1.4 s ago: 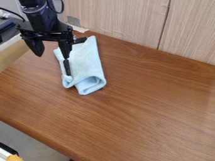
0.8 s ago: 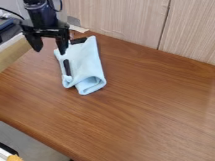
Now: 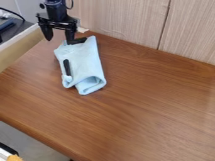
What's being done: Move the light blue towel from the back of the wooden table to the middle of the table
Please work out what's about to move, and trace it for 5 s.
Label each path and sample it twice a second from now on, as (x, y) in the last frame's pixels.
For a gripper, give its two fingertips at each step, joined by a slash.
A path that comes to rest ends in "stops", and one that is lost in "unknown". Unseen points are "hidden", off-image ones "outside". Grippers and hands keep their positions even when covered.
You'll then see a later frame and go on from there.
light blue towel: (81, 66) (81, 65) (80, 65) (80, 65) (78, 62) (81, 71) (86, 88) (92, 106) (94, 109) stops
black robot gripper: (49, 41)/(70, 44) (56, 43)/(71, 45) (63, 45)/(71, 47) (68, 46)/(71, 47) (64, 39)/(67, 40) (66, 49)/(70, 50) (73, 69)/(76, 69) (79, 88)/(83, 89) (81, 95)/(85, 96) (81, 97)/(86, 100) (82, 99)/(86, 102)

